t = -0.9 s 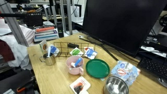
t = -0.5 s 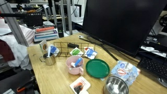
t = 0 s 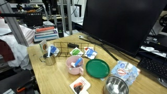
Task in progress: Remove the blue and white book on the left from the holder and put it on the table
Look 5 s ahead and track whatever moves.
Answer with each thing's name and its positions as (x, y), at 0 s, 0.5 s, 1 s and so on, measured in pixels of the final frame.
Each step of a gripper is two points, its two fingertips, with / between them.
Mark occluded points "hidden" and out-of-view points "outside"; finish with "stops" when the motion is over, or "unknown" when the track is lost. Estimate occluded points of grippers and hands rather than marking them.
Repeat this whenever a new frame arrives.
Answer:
gripper: (54, 14)/(48, 11) (53, 15)/(47, 12) (47, 29)/(38, 26) (47, 33)/(38, 30) (46, 36)/(37, 33) (49, 42)/(41, 41) (51, 43)/(43, 44) (52, 45)/(44, 46) (54, 47)/(46, 48) (55, 49)/(47, 50) (57, 51)/(50, 51)

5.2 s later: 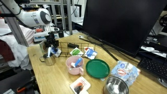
blue and white book: (56, 51) (57, 51) (58, 50) (59, 48) (60, 45) (61, 44) (59, 48) (55, 55) (53, 58) (53, 58) (53, 59)
gripper: (56, 51)/(51, 51) (55, 51)/(54, 51) (57, 51)/(56, 51) (59, 49)/(58, 49) (60, 46)/(59, 46) (62, 42)/(61, 41) (57, 50)/(57, 50) (52, 58)/(52, 57) (52, 60)/(51, 60) (52, 60)/(52, 59) (53, 61)/(51, 56)

